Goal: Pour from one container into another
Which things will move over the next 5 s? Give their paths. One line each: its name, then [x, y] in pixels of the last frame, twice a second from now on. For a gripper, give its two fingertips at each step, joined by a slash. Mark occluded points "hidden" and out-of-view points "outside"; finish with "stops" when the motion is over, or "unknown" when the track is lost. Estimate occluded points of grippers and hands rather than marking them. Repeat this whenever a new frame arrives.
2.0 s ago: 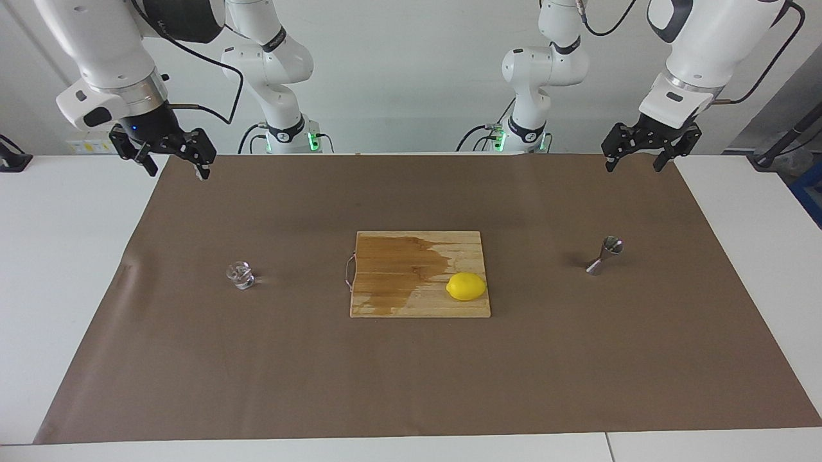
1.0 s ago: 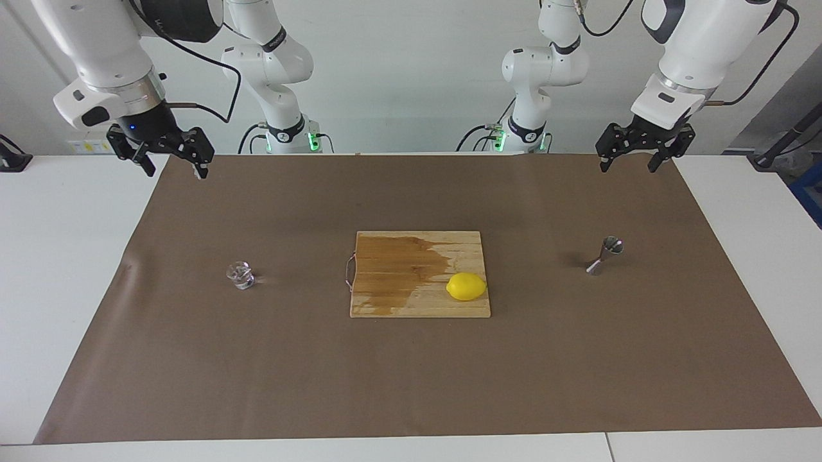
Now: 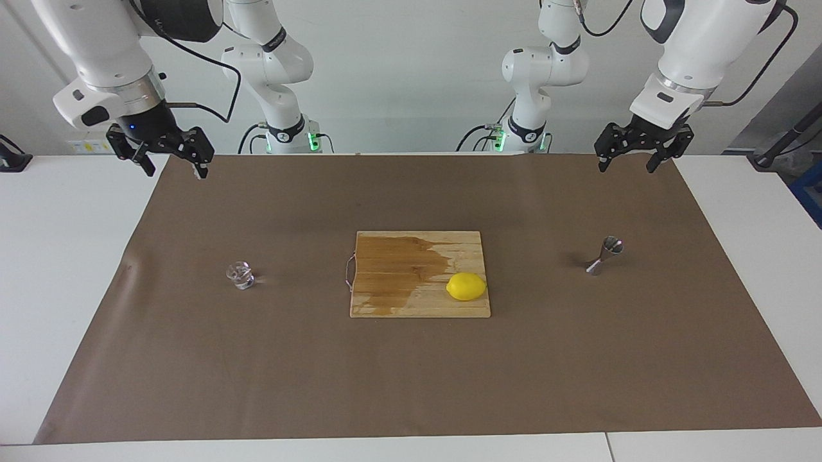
robot's left gripper: [605, 168]/[650, 169] [608, 163]/[645, 166] [629, 162]/[647, 161] [627, 180]/[629, 163] [634, 190]/[628, 164] [641, 196]/[631, 169] [646, 205]/[634, 177] [627, 236]/[615, 206] [627, 240]/[615, 210] [632, 252]/[619, 222] [630, 260]/[618, 229]

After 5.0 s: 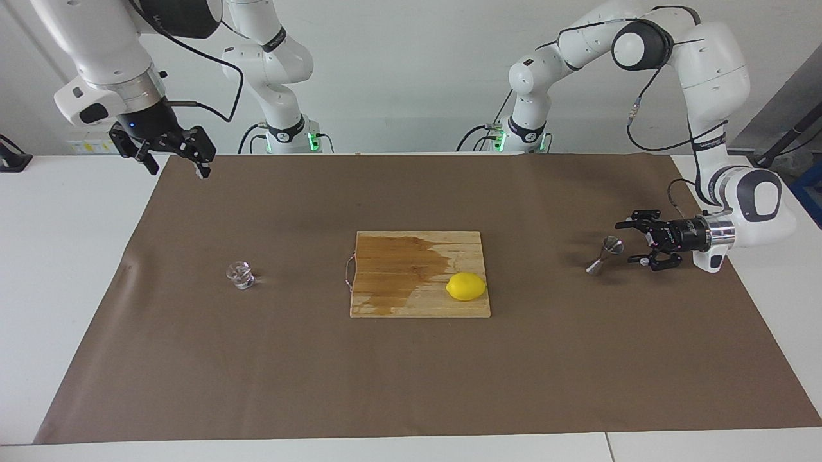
robot's left gripper: [630, 259]/[618, 228] [628, 257]/[616, 226] [624, 262]/[613, 230] [622, 266]/[610, 235] [621, 268]/[608, 238] [618, 269]/[606, 238] [621, 268]/[608, 238] [625, 266]/[611, 235] [621, 263]/[609, 238] stops

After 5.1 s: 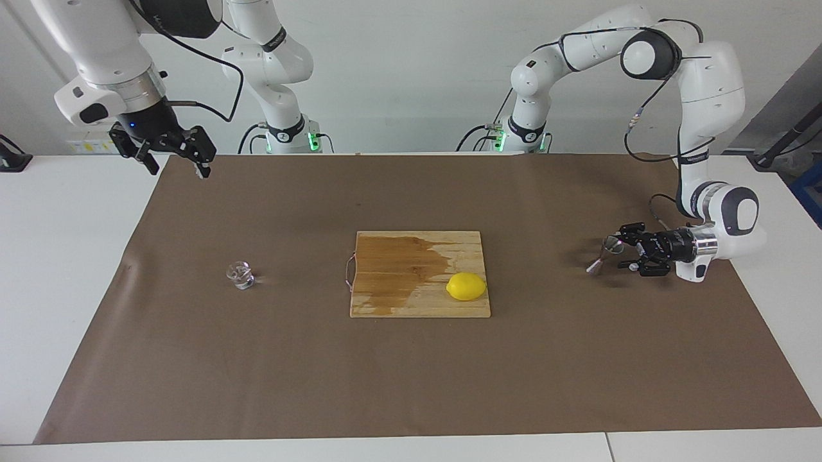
metal jigger: [604, 255] [604, 256] [605, 258] [603, 259] [592, 262] [579, 258] [543, 251] [512, 248] [487, 241] [451, 240] [435, 247]
robot's left gripper: [619, 264]/[608, 242] [617, 263]/[607, 243] [613, 260]/[606, 246] [611, 259]/[604, 246] [603, 261]/[596, 247] [578, 254]/[573, 239] [537, 252]/[533, 236] [505, 245]/[502, 229] [478, 238]/[476, 223] [452, 240]/[449, 225] [433, 250]/[429, 235]

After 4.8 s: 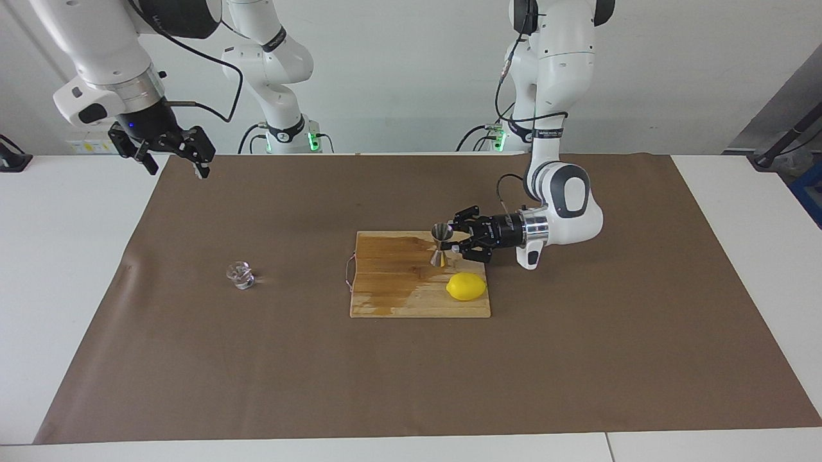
metal jigger: [441, 244] [426, 253] [421, 256] stops
robot's left gripper: [442, 246]/[439, 230] [426, 255]/[422, 240] [421, 258]/[417, 244] [422, 261]/[418, 247] [423, 263]/[419, 250] [425, 267]/[419, 247] [431, 271]/[422, 241] [430, 270]/[421, 240] [437, 270]/[428, 239] [456, 265]/[446, 232] [515, 256]/[505, 225]
robot's right gripper: [156, 171]/[204, 174] [155, 171]/[204, 174] [154, 171]/[203, 174] [154, 171]/[202, 174] [154, 171]/[202, 174] [154, 171]/[202, 174] [154, 171]/[202, 174] [154, 171]/[202, 174] [152, 172]/[201, 174] [150, 174]/[200, 172] [157, 197]/[206, 186]

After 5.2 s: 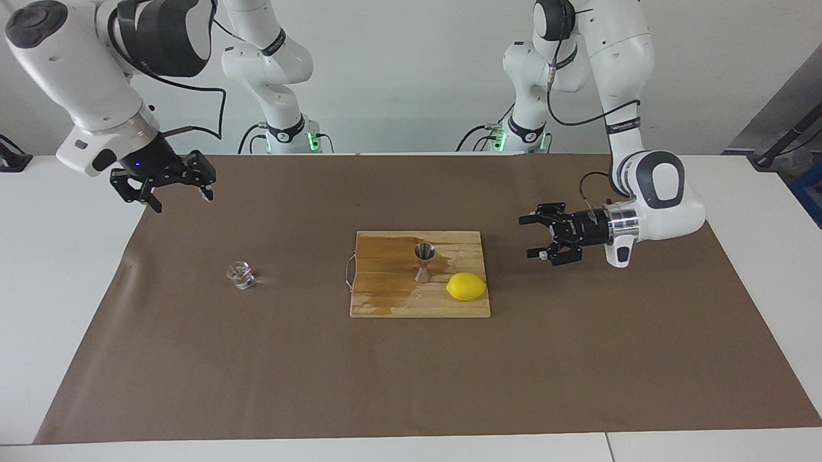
robot's left gripper: [529, 252]/[521, 222] [552, 243]/[557, 222] [583, 236]/[604, 230] [604, 232]/[634, 233] [593, 221]/[628, 225] [574, 208]/[611, 211] [572, 194]/[611, 196] [603, 178]/[642, 178] [610, 168]/[649, 165] [612, 172]/[652, 168] [608, 175]/[649, 172]
robot's right gripper: [160, 206]/[208, 195] [161, 221]/[206, 205] [166, 250]/[203, 223] [174, 262]/[202, 230] [198, 281]/[220, 247] [213, 286]/[229, 251] [221, 284]/[233, 251] [228, 288]/[239, 255] [231, 290]/[241, 257] stops

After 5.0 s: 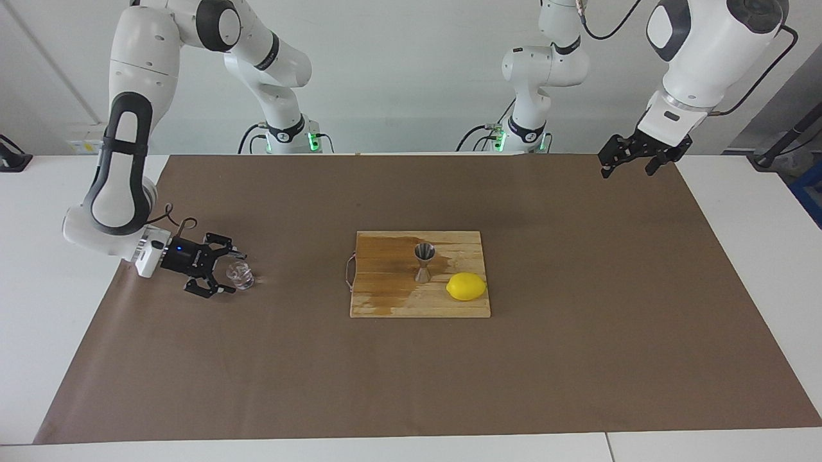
small clear glass: [240, 275] [240, 275] [241, 274] [242, 273] [237, 273] [234, 270] [257, 264] [312, 255] [345, 242] [384, 232] [397, 234]
robot's left gripper: [608, 174]/[649, 172] [610, 173]/[650, 171] [640, 176]/[678, 170] [630, 183]/[669, 178] [632, 177]/[671, 172] [638, 173]/[678, 168] stops
robot's right gripper: [235, 291]/[245, 259] [239, 289]/[247, 262] [241, 287]/[248, 265] [243, 284]/[248, 268] [241, 285]/[247, 269] [234, 282]/[241, 264] [267, 277]/[273, 258] [311, 270]/[316, 251] [357, 251]/[357, 233] [388, 246]/[387, 229] [400, 250]/[399, 233]

